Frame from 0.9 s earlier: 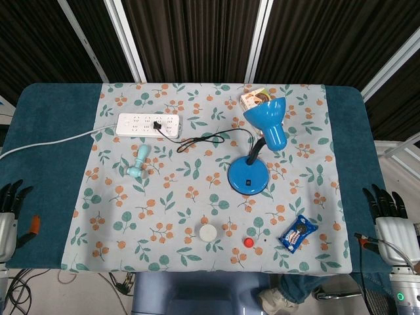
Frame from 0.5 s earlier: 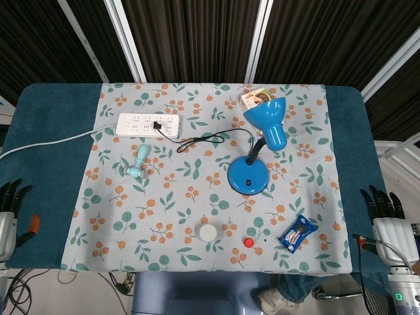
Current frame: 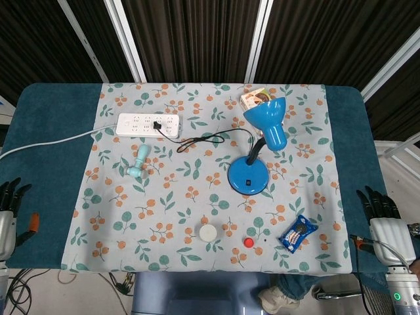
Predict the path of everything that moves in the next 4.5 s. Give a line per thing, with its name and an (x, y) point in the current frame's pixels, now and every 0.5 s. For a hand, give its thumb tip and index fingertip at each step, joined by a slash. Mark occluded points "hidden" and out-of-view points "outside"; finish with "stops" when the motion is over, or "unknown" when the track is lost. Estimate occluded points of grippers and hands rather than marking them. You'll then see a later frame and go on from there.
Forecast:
right robot hand: (356, 238)/(357, 190) (330, 236)/(328, 194) (289, 222)/(281, 188) (267, 217)/(255, 185) (262, 214)/(250, 183) (260, 213)/(248, 182) (259, 213)/(247, 182) (259, 212)/(248, 181) (264, 208)/(255, 176) (285, 209)/(277, 172)

